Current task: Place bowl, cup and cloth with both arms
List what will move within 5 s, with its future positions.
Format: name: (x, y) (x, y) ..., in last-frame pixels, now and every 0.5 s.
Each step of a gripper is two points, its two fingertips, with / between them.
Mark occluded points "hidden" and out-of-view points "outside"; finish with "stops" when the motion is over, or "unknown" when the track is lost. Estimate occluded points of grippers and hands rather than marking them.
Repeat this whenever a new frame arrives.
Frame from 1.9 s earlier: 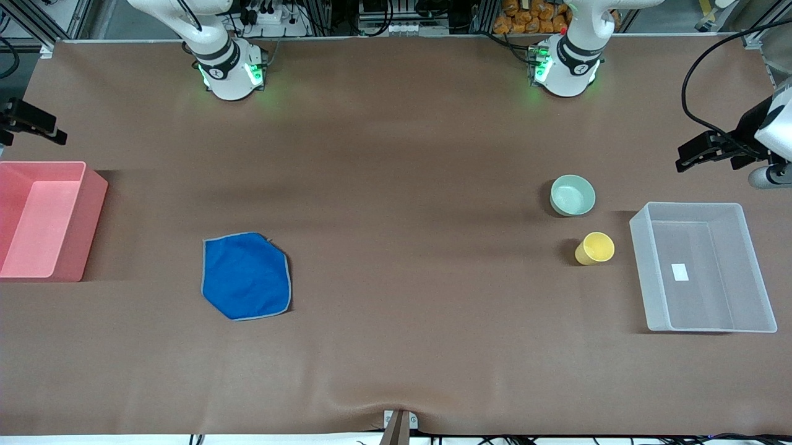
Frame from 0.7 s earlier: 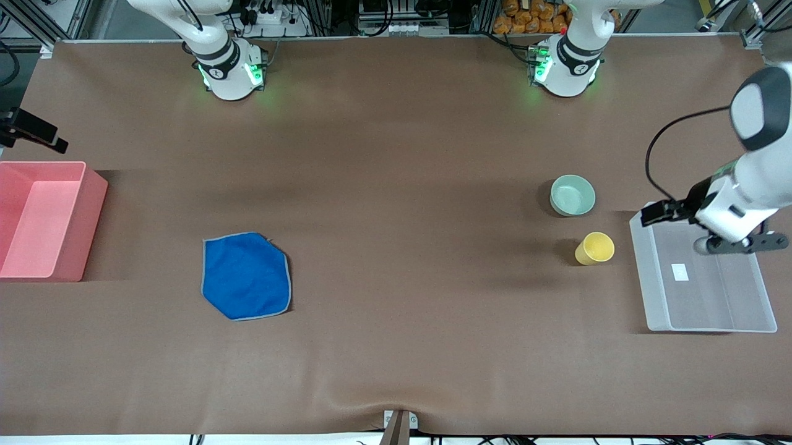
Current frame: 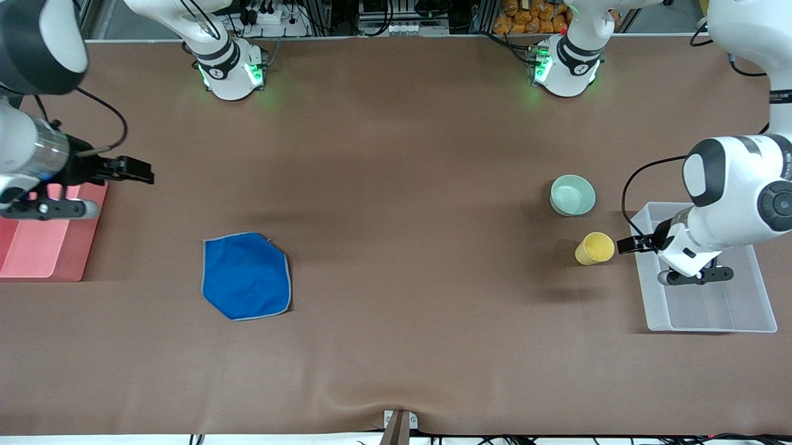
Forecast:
yellow cup: (594, 248) (594, 248) (594, 248) (601, 255) (632, 257) (722, 248) (702, 279) (692, 290) (689, 296) stops
blue and grey cloth: (245, 277) (245, 277) (245, 277) (245, 277) (245, 277) (245, 277) (245, 277) (250, 275) (256, 274) (260, 271) (237, 251)
robot's left gripper: (621, 250)/(657, 246) (609, 245)/(641, 242) (602, 246)/(626, 244) (609, 248)/(613, 247) (639, 254)/(640, 253) (746, 242)/(747, 242) (717, 278)/(718, 278) (706, 292)/(707, 292) (705, 293)/(708, 292) (698, 294)/(717, 289) (693, 295)/(723, 287)
robot's right gripper: (108, 181)/(153, 179) (179, 204)/(219, 198) (195, 221)/(231, 213) (238, 236)/(271, 222) (254, 263)/(279, 238) (255, 258)/(278, 234) (259, 250)/(280, 229) (267, 242)/(273, 237) (270, 239)/(272, 238) (268, 244)/(270, 242) (228, 234)/(230, 232)

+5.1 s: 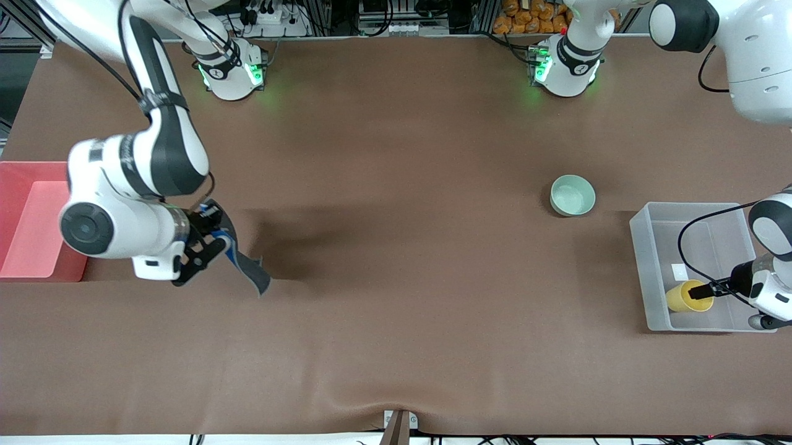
pale green bowl: (572, 195) (572, 195) (572, 195) (572, 195) (572, 195) (572, 195) (572, 195) (576, 201) (627, 213) (703, 214) (698, 237)
blue and grey cloth: (230, 246) (210, 234) (203, 229) (204, 226) (201, 226) (199, 224) (146, 222) (56, 216) (9, 224) (16, 219) (23, 221)
robot's left gripper: (692, 295)/(723, 287) (695, 291)/(728, 285) (717, 278)/(755, 274) (650, 265)/(683, 259) (597, 225)/(625, 218) (581, 202)/(605, 196) (577, 195)/(599, 190) (591, 199)/(593, 199) (650, 211)/(651, 211) (721, 212)/(722, 212) (714, 236)/(715, 235)
robot's right gripper: (214, 229)/(217, 227) (184, 213)/(187, 211) (187, 203)/(190, 201) (185, 203)/(187, 201) (181, 203)/(184, 201) (180, 204)/(182, 202) (132, 211)/(135, 209) (30, 203)/(33, 201) outside outside outside

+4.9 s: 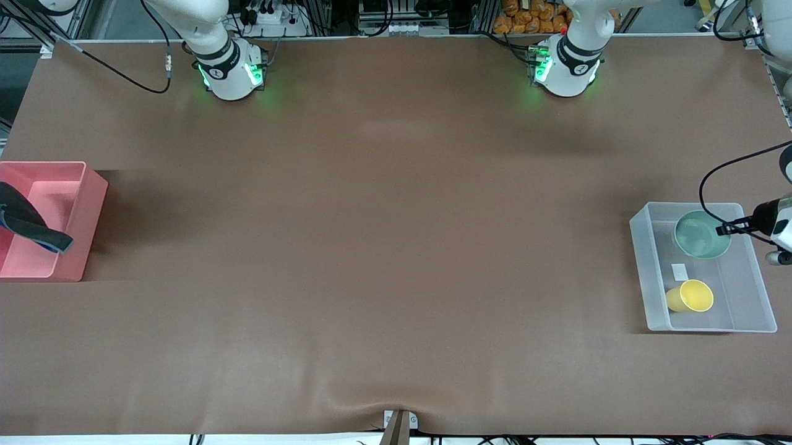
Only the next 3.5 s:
pale green bowl: (702, 235) (688, 241) (681, 245) stops
blue and grey cloth: (24, 220) (22, 223) (31, 228) (41, 231) stops
robot's left gripper: (718, 232)/(719, 232) (702, 240)/(703, 240) (693, 246)/(707, 244) (700, 251)/(735, 247) (701, 214)/(740, 211) (709, 160)/(755, 160) (728, 174)/(780, 174) (711, 173)/(765, 174)
robot's right gripper: outside outside outside outside/(1, 194) (40, 189)/(84, 164) (68, 137)/(115, 134) (54, 121)/(103, 121) (33, 127)/(83, 129)

